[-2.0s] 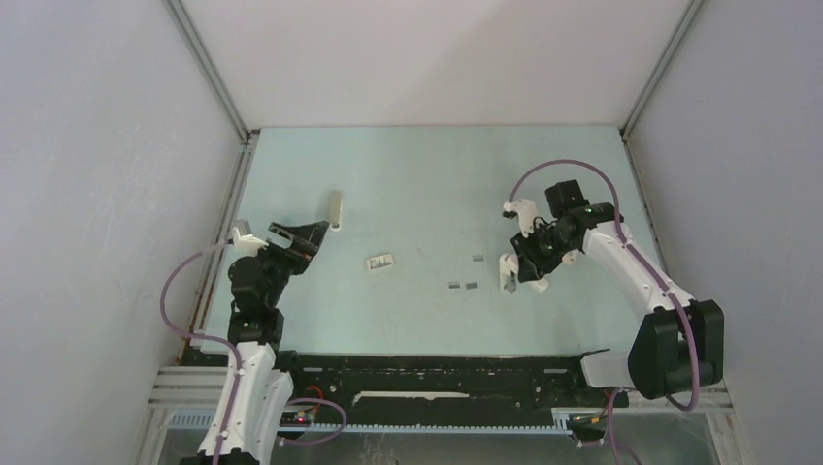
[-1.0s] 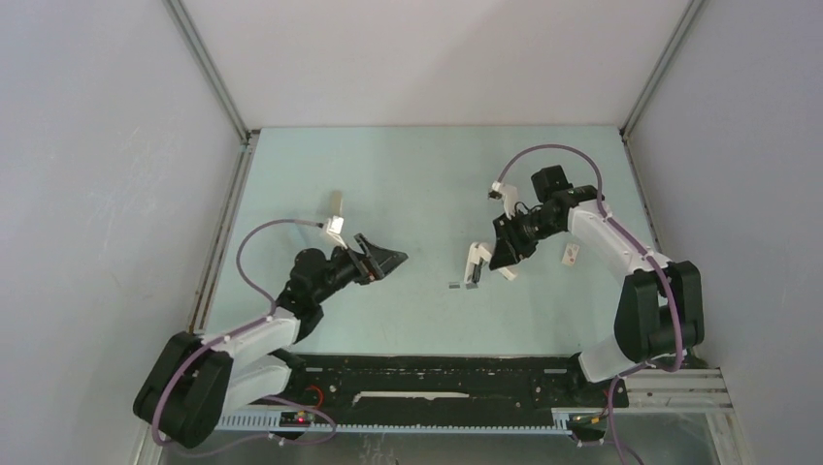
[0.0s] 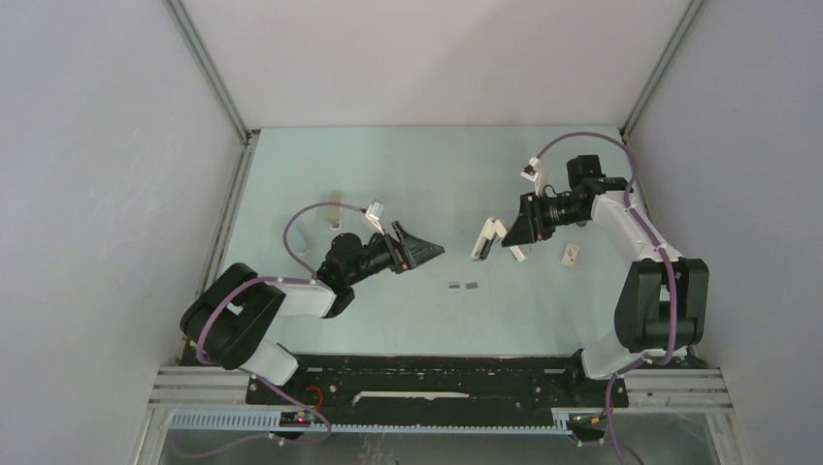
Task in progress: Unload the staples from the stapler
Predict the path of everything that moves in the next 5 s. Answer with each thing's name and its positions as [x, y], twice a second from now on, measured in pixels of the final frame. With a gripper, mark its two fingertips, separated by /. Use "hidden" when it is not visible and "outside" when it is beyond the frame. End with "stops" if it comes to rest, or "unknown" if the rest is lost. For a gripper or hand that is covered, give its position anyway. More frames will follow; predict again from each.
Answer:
white stapler: [496, 239] [490, 227] [488, 227] [489, 228] [486, 228] [480, 228] [475, 228] [475, 237] [480, 241] [492, 237] [521, 215]
robot's left gripper: [431, 253]/[443, 248] [448, 245]/[454, 237] [465, 240]/[468, 233] [472, 241]/[474, 238] [468, 239]/[469, 239] [459, 235]/[462, 237] [446, 232]/[449, 236] [427, 226]/[427, 226] [414, 232]/[415, 232] [366, 211]/[395, 220] [331, 235]/[359, 234]
robot's right gripper: [503, 243]/[507, 241] [498, 230]/[502, 229] [493, 230]/[495, 229] [491, 230]/[493, 229] [493, 231]/[495, 230] [492, 237]/[493, 233] [483, 232]/[485, 225] [483, 246]/[484, 239] [479, 242]/[481, 235] [484, 242]/[487, 235] [522, 218]/[530, 214]

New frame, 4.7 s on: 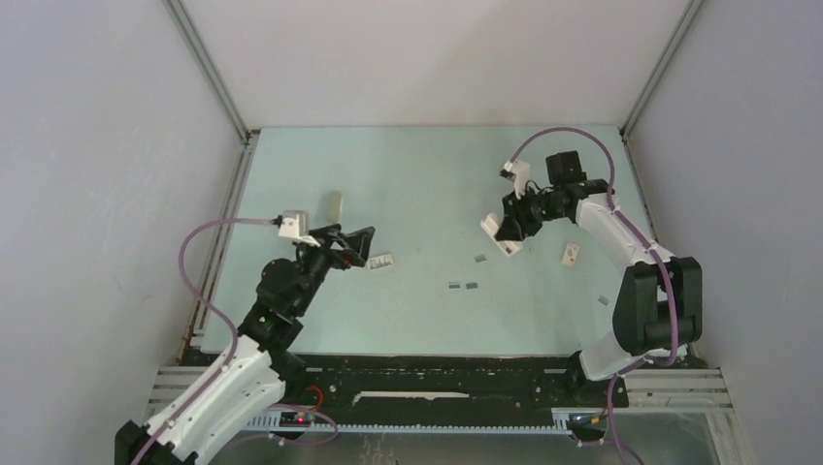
white stapler: [502, 235] [539, 198] [540, 202] stops
robot's left gripper: [341, 224]/[371, 226] [331, 241]/[359, 238] [333, 242]/[360, 238] [335, 240]/[362, 236] [336, 239]/[363, 236] [335, 238]/[363, 235] [336, 236]/[363, 232] [339, 235]/[364, 231] [341, 236]/[367, 231] [350, 242]/[374, 236] [351, 243]/[374, 236]
robot's right gripper: [498, 236]/[504, 231] [533, 200]/[542, 197] [536, 200]/[545, 198] [536, 206]/[545, 204] [539, 200]/[558, 195] [548, 186]/[569, 178] [574, 225]/[594, 217] [605, 251]/[626, 244] [612, 270]/[632, 260] [608, 297]/[625, 285] [611, 295]/[629, 282]

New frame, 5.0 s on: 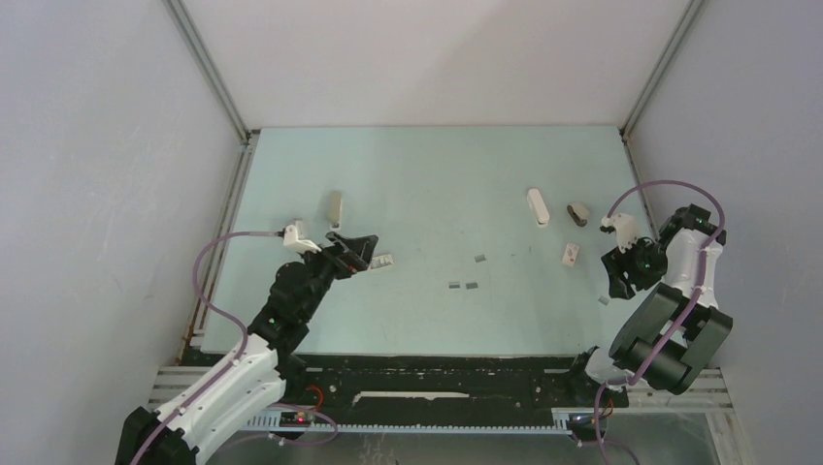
grey staple strip: [603, 301] [603, 301] [603, 301] hidden hidden hidden hidden hidden hidden hidden [507, 271]
robot's right gripper: [611, 295]/[629, 281] [613, 295]/[630, 281] [615, 298]/[631, 282] [598, 307]/[611, 291] [599, 306]/[607, 295] [601, 305]/[604, 302] [593, 304]/[594, 303] [558, 301]/[558, 300] [529, 287]/[529, 286] [507, 272]/[507, 271] [505, 273]/[512, 263]

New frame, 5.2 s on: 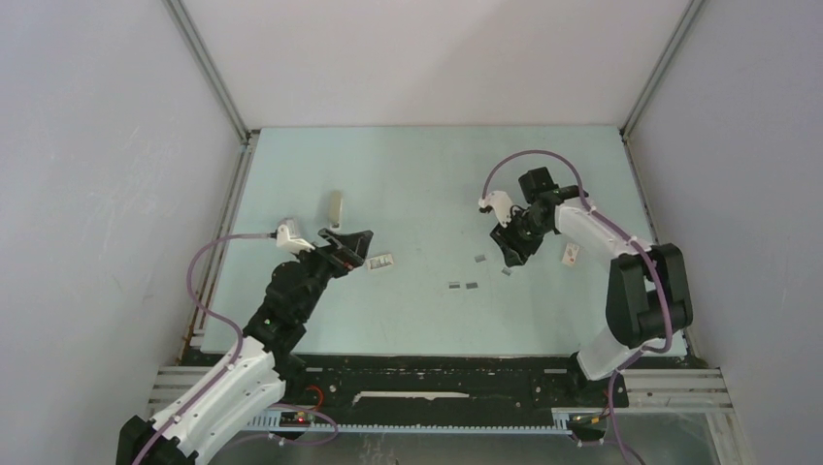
robot's left gripper: [347, 241]/[369, 231] [350, 239]/[371, 230] [354, 237]/[374, 228] [352, 240]/[376, 234] [349, 239]/[374, 235] [351, 238]/[376, 233] [353, 238]/[377, 233] [362, 233]/[386, 228] [364, 225]/[393, 222] [363, 238]/[394, 244] [376, 241]/[385, 242]
robot's right gripper: [508, 264]/[516, 252] [508, 264]/[517, 252] [515, 258]/[524, 247] [530, 243]/[542, 229] [530, 237]/[543, 223] [529, 237]/[541, 223] [527, 242]/[537, 229] [526, 243]/[536, 231] [530, 236]/[542, 227] [538, 233]/[550, 225] [538, 233]/[550, 225]

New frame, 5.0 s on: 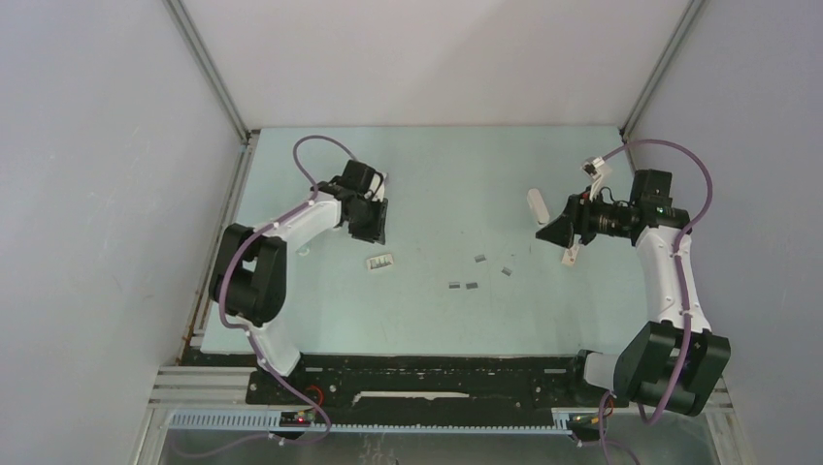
small white staple tray: [379, 262] [379, 262] [380, 267] [381, 278] [378, 290] stops
robot's left gripper: [376, 241]/[384, 242] [382, 242]/[385, 242] [380, 256]/[383, 256] [382, 269]/[384, 269] [374, 280]/[378, 280] [367, 284]/[372, 284] [358, 278]/[364, 277] [321, 246]/[354, 239] [314, 255]/[345, 246] [310, 254]/[342, 243] [305, 255]/[336, 243]
robot's right gripper: [538, 233]/[550, 226] [537, 234]/[550, 227] [537, 234]/[549, 227] [534, 235]/[546, 228] [528, 238]/[539, 229] [520, 244]/[531, 233] [499, 266]/[506, 248] [489, 293]/[483, 271] [474, 295]/[468, 274] stops

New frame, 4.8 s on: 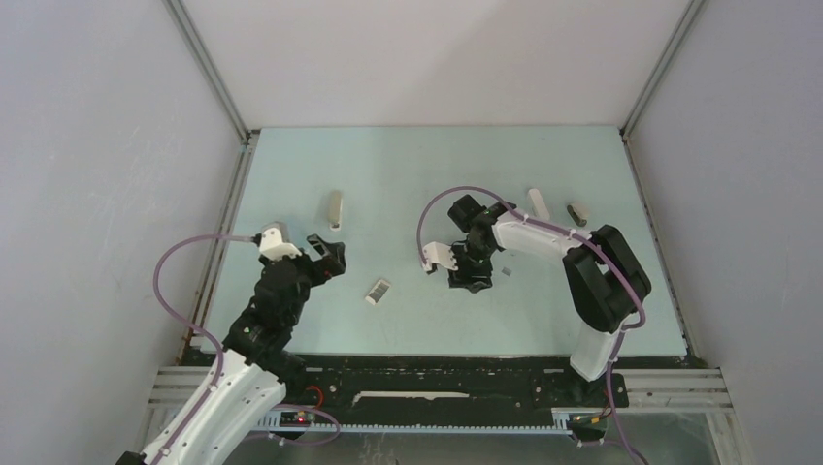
robot's left gripper: [309, 255]/[341, 244] [302, 255]/[334, 243] [301, 256]/[333, 244] [301, 257]/[332, 245] [302, 258]/[333, 245] [304, 258]/[335, 246] [304, 259]/[335, 247] [299, 263]/[331, 250] stops
robot's right gripper: [473, 292]/[468, 273] [473, 295]/[469, 280] [470, 292]/[468, 281] [469, 286]/[469, 285] [468, 281]/[468, 280] [452, 280]/[452, 280] [413, 305]/[413, 304] [381, 306]/[382, 305] [372, 311]/[372, 310] [370, 305]/[370, 304] [370, 280]/[370, 280]

